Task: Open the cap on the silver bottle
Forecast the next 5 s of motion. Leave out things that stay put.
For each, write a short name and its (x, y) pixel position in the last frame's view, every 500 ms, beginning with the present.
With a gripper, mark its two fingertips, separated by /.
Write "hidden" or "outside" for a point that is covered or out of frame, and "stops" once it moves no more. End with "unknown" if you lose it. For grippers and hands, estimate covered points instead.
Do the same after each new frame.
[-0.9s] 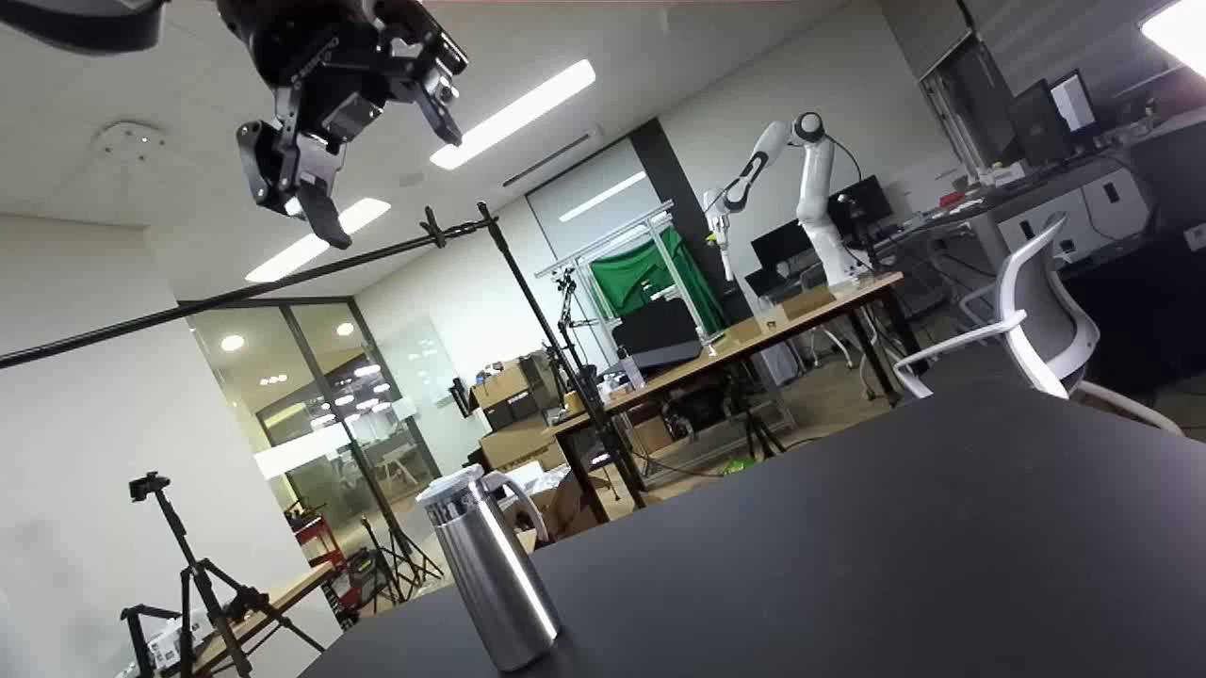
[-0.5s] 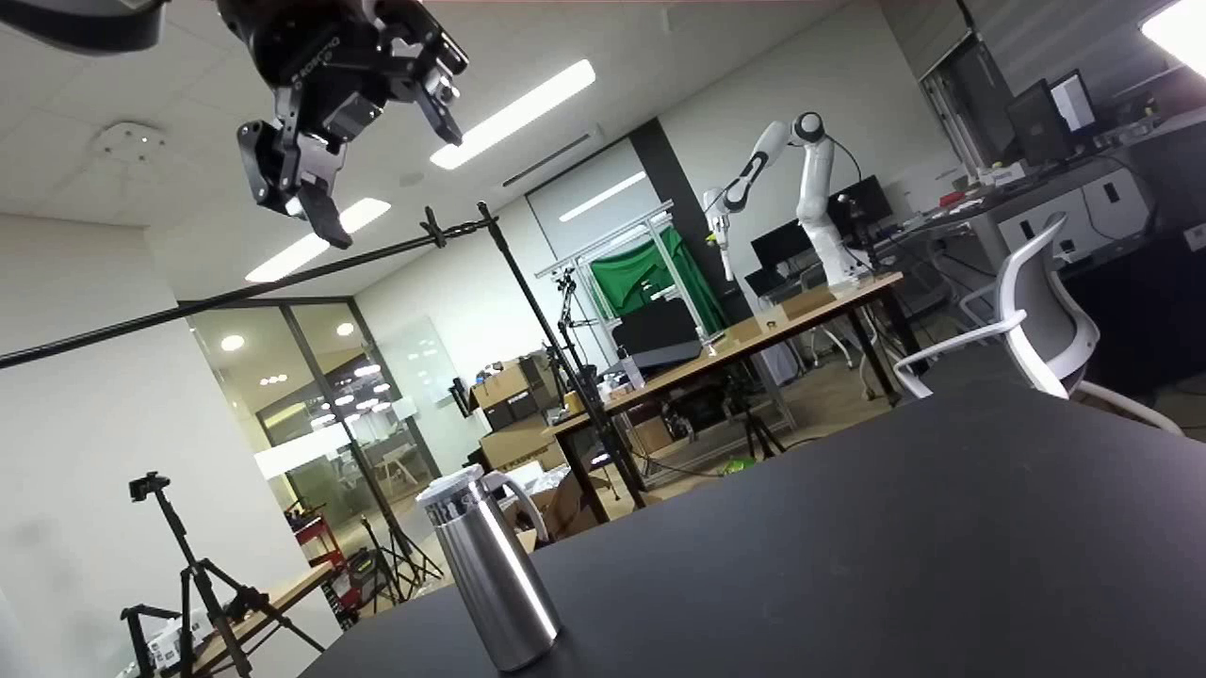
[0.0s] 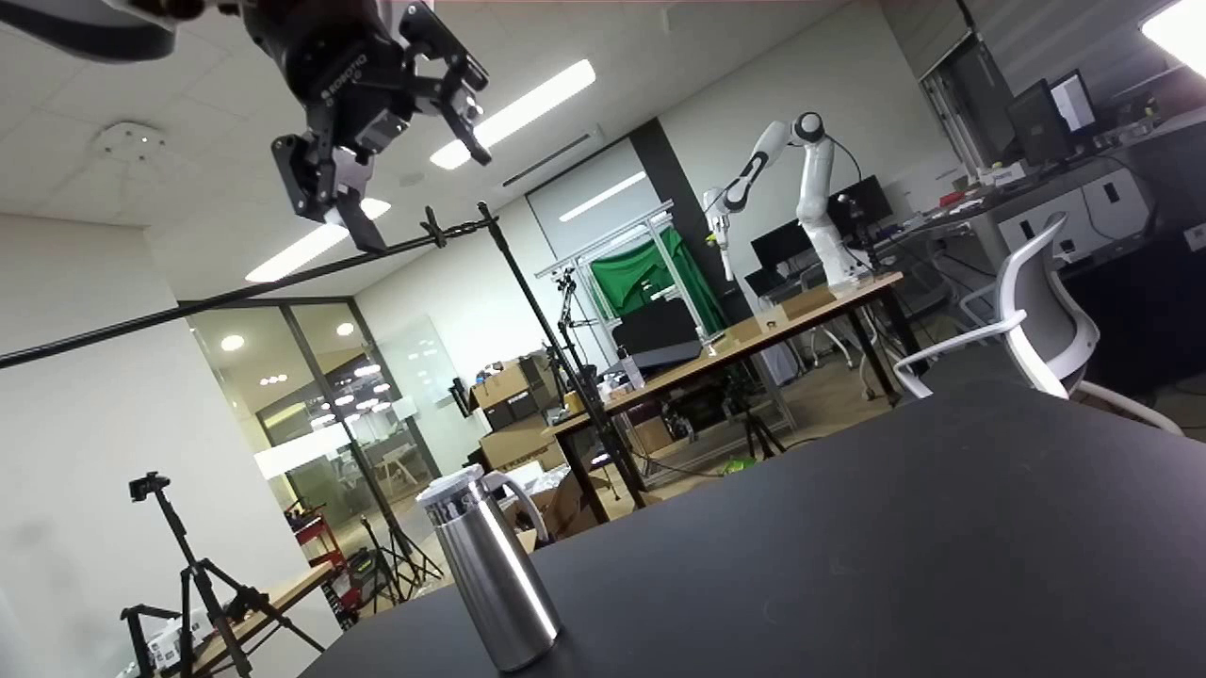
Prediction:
black robot gripper: (379, 254)/(486, 162) (467, 318)/(507, 292) (450, 351)/(462, 345) (444, 358)/(450, 357) (434, 381)/(441, 378) (429, 413)/(437, 409) (432, 442)/(439, 438) (434, 471)/(442, 467) (436, 482)/(443, 478) stops

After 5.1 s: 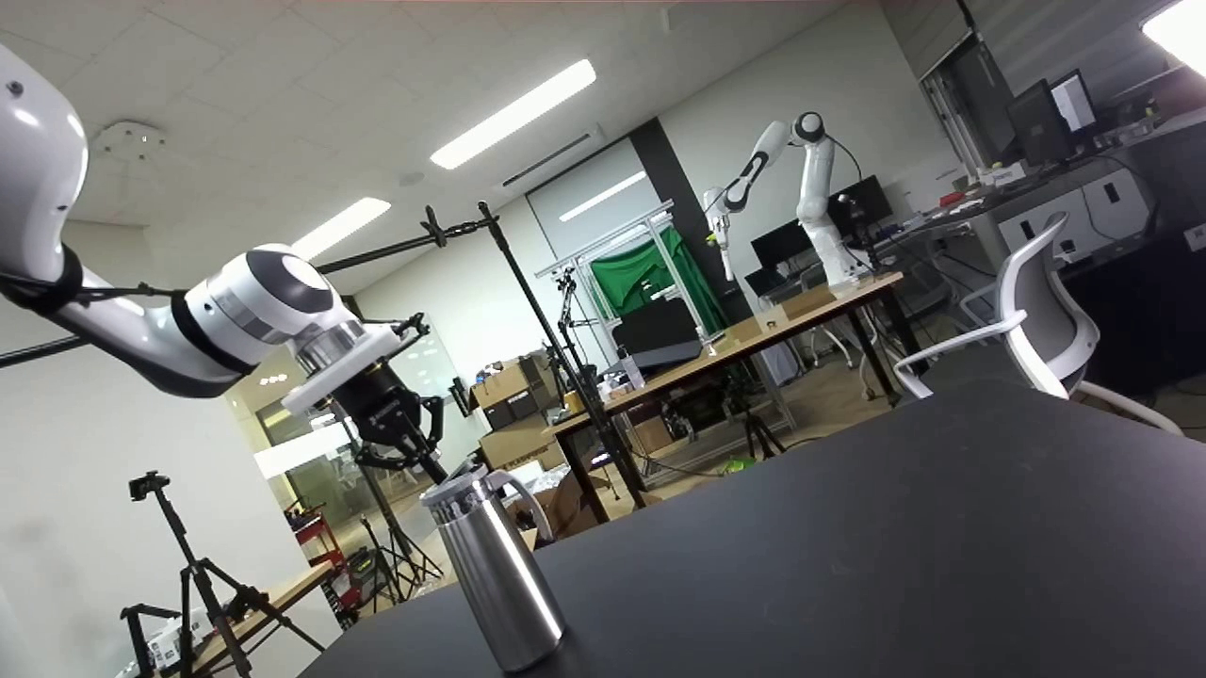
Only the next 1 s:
black robot gripper: (441, 488)/(449, 484) (435, 485)/(443, 481) (401, 443)/(415, 433)

